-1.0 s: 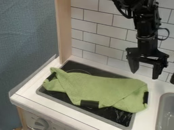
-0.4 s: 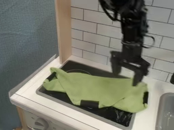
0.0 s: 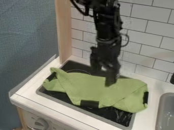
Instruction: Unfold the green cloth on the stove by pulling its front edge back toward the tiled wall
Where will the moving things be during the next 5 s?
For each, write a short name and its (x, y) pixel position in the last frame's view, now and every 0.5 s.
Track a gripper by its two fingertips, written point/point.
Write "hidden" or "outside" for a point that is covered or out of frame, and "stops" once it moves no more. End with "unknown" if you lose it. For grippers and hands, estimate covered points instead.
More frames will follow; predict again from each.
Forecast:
green cloth: (100, 90) (100, 90) (100, 90) (99, 90) (99, 90) (99, 90) (99, 90) (99, 89) (99, 86) (99, 85) (99, 84)
black robot gripper: (96, 74)/(108, 87) (83, 82)/(90, 97) (80, 91)/(87, 107) (80, 100)/(86, 114) (82, 102)/(86, 112) (83, 105)/(86, 109) (87, 105)/(89, 107) (91, 90)/(93, 92) (94, 72)/(97, 74) (96, 66)/(98, 68) (95, 64)/(97, 66)

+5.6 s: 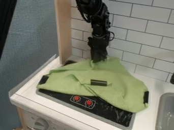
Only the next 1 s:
black robot gripper: (94, 61)/(96, 63) (91, 59)/(96, 64) (88, 57)/(96, 69)

